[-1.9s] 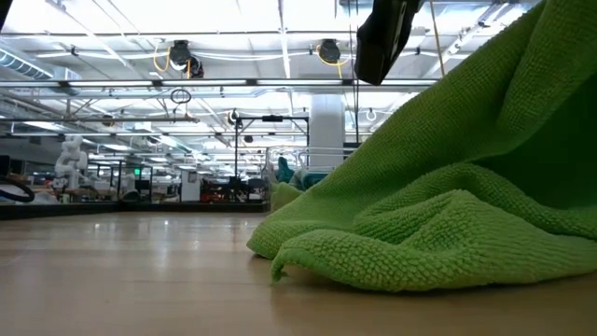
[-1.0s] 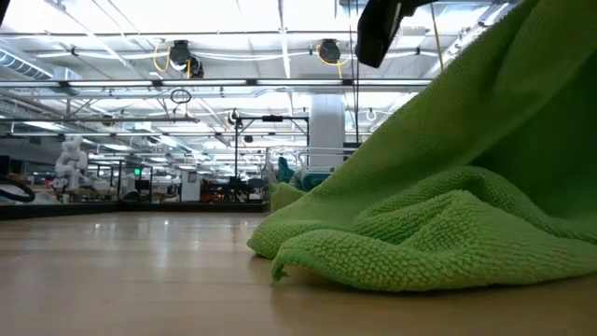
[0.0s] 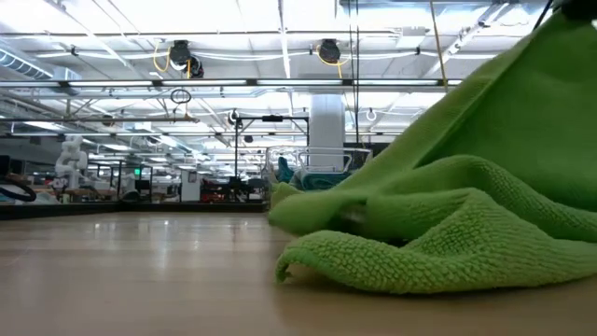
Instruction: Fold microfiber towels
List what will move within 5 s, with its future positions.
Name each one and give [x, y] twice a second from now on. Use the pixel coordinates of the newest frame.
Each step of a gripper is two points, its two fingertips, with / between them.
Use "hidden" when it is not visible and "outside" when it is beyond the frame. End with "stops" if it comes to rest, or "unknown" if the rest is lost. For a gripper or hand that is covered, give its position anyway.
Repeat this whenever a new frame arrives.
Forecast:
green microfiber towel: [494, 182] [507, 175] [518, 163] [518, 163] [520, 163] [520, 168] [518, 179] [513, 187] [513, 187] [509, 177] [490, 126]
robot's left gripper: outside [441, 64]/[493, 60] [452, 84]/[513, 74] [448, 118]/[513, 126] [413, 188]/[470, 209] [395, 199]/[401, 202] [433, 126]/[437, 126] [359, 169]/[379, 180] [345, 155]/[366, 181] [362, 166]/[363, 167] outside
robot's right gripper: [559, 21]/[558, 21] [521, 1]/[521, 1] outside outside outside outside outside outside outside outside outside

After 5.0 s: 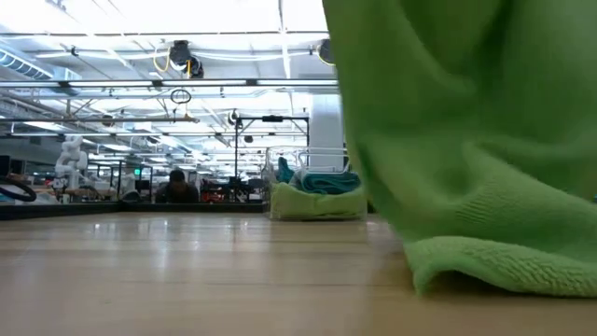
green microfiber towel: [490, 126] [418, 92] [410, 84] [399, 88] [387, 91] [366, 104] [331, 130] [308, 159] [313, 179] [326, 204] [342, 232]
robot's left gripper: outside outside outside outside outside outside outside outside outside outside [219, 127]/[220, 126]
robot's right gripper: outside outside outside outside outside outside outside outside outside outside [505, 176]/[505, 176]

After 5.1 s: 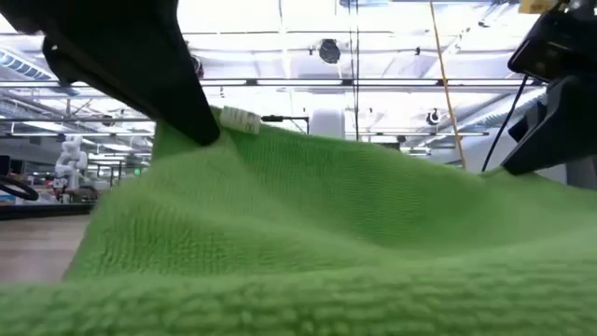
green microfiber towel: [345, 238] [345, 245] [345, 266] [345, 265] [346, 263] [348, 255] [355, 249] [364, 246] [364, 246] [365, 246] [365, 236]
robot's left gripper: [211, 137]/[213, 136] [211, 148]/[216, 147] [206, 135]/[227, 128] [239, 204]/[247, 209] [217, 226]/[217, 227] [234, 181]/[236, 185] [243, 135]/[246, 136] [187, 89]/[124, 73] [181, 196]/[91, 250] [171, 233]/[139, 254] [162, 226]/[161, 227]
robot's right gripper: [502, 181]/[502, 181] [513, 193]/[509, 194] [531, 125]/[505, 146] [552, 148]/[524, 157] [493, 226]/[493, 226] [459, 239]/[458, 239] [444, 231]/[444, 231] [471, 157]/[469, 158] [470, 140]/[468, 143] [396, 90]/[395, 93] [310, 55]/[312, 71]

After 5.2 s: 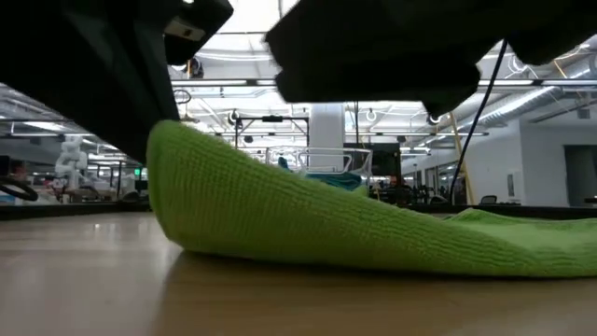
green microfiber towel: [364, 229] [369, 232] [373, 235] [374, 236] [374, 233] [375, 214] [379, 212] [378, 188] [353, 145] [325, 119] [300, 107]
robot's left gripper: [178, 169]/[175, 170] [252, 156]/[251, 156] [248, 166]/[248, 166] [256, 163]/[255, 162] [207, 163]/[149, 172] [196, 170]/[119, 224] [216, 217]/[177, 257] [203, 239]/[201, 241] outside outside outside
robot's right gripper: [268, 87]/[280, 111] [242, 104]/[264, 129] [239, 175]/[267, 193] [231, 195]/[248, 202] [241, 204]/[242, 204] [289, 154]/[289, 154] [310, 154]/[310, 154] [315, 120]/[315, 120] outside outside outside

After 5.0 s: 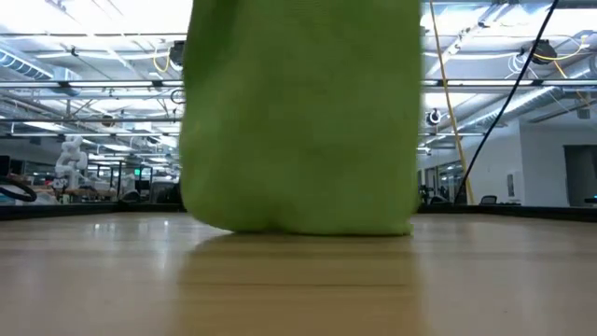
green microfiber towel: [300, 107] [372, 125] [354, 187] [368, 207] [371, 215] [377, 224] [381, 230] [380, 231] [378, 234] [377, 236] [371, 235]
robot's left gripper: outside outside [251, 101]/[251, 101] [269, 151]/[270, 151] [274, 155]/[275, 155] [287, 110]/[294, 105] [318, 161]/[326, 163] [301, 227]/[307, 241] [329, 127]/[337, 129] [304, 188]/[313, 195] [285, 213]/[291, 219]
robot's right gripper: outside outside [425, 114]/[424, 116] [427, 167]/[427, 168] [419, 187]/[419, 187] [418, 125]/[417, 140] [410, 74]/[400, 88] [379, 242]/[377, 241] [365, 175]/[365, 177] [366, 227]/[366, 227] [361, 226]/[361, 226]

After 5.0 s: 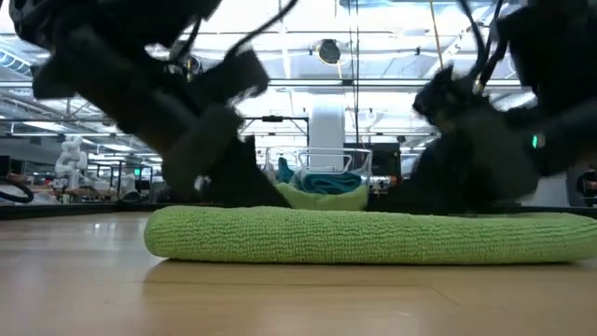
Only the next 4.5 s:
green microfiber towel: [371, 235] [371, 235] [368, 237] [366, 239] [368, 239] [357, 234] [304, 230] [284, 230] stops
robot's left gripper: [285, 213]/[291, 219] [293, 88]/[296, 77] [304, 169]/[309, 164] [298, 222]/[302, 224] [334, 100]/[340, 77] [276, 230]/[283, 235] [252, 244]/[246, 257] [267, 66]/[263, 52] [382, 86]/[403, 79] [405, 211]/[437, 243]
robot's right gripper: [361, 226]/[361, 226] [389, 126]/[387, 130] [378, 157]/[376, 161] [353, 276]/[352, 276] [367, 109]/[364, 113] [423, 177]/[422, 179] [427, 199]/[424, 204] [528, 87]/[517, 93] [490, 143]/[485, 143] [506, 182]/[501, 181]

